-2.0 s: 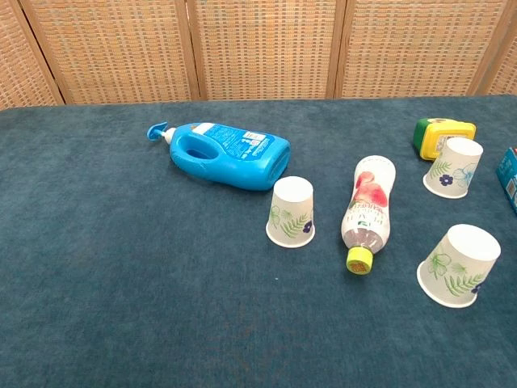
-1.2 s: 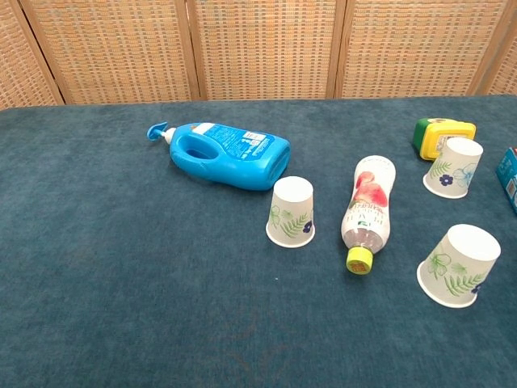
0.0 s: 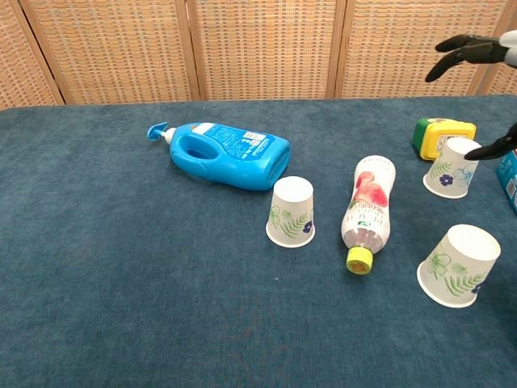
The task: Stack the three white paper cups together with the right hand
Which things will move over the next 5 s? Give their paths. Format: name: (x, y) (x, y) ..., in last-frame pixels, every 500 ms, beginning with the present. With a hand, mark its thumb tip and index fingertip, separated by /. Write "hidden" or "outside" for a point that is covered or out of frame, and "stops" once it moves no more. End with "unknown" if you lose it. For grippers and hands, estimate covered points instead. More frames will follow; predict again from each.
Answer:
white paper cup with green flower print: (291, 213) (291, 213) (291, 213) (291, 213) (291, 213) (291, 214) (290, 207) (300, 168) (364, 125) (460, 141) (503, 185)
silver robot hand with black fingers: (465, 157)/(427, 80) (389, 173)/(356, 108) (344, 183)/(313, 118) (316, 198)/(287, 137) (304, 210)/(278, 157) (299, 220)/(280, 176) (294, 215)/(280, 176) (305, 176)/(290, 135) (372, 132)/(357, 88) (474, 149)/(457, 103) (515, 195)/(503, 148)

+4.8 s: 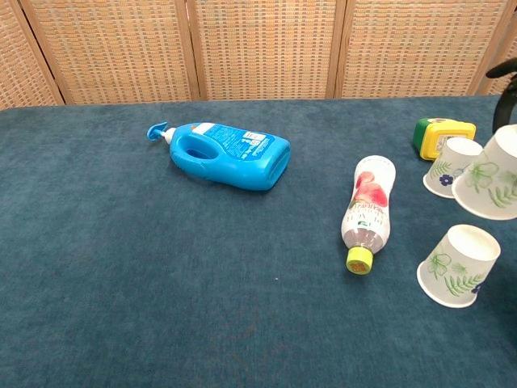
white paper cup with green flower print: (498, 174) (511, 203) (503, 200) (487, 218) (470, 249) (463, 259) stops
white paper cup with blue flower print: (453, 168) (453, 168) (453, 168) (453, 168) (453, 168) (453, 168) (453, 168) (453, 168) (453, 168) (453, 169) (452, 150)
silver robot hand with black fingers: (515, 183)/(498, 136) (515, 213)/(511, 166) (515, 209)/(501, 160) (507, 229)/(483, 178) (504, 249)/(461, 164) (494, 201)/(454, 122) (479, 159)/(449, 100) (467, 160)/(446, 117) (465, 167)/(449, 132) (464, 171)/(453, 141) (464, 151)/(453, 121)

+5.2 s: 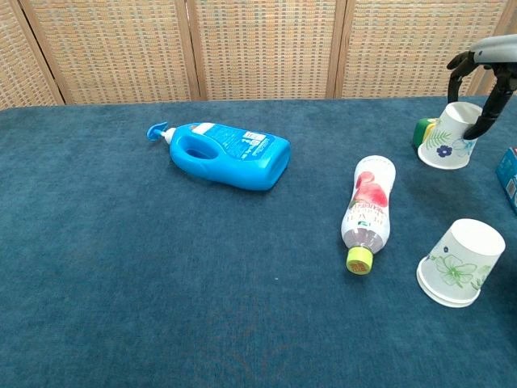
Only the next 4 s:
white paper cup with blue flower print: (452, 137) (481, 121) (507, 138) (515, 186) (506, 207) (489, 226) (467, 255) (464, 259) (464, 259)
silver robot hand with black fingers: (464, 137)/(452, 107) (496, 121)/(485, 84) (515, 139)/(514, 97) (515, 191)/(515, 145) (515, 215)/(515, 167) (515, 235)/(494, 185) (515, 226)/(469, 128) (515, 206)/(486, 112) outside

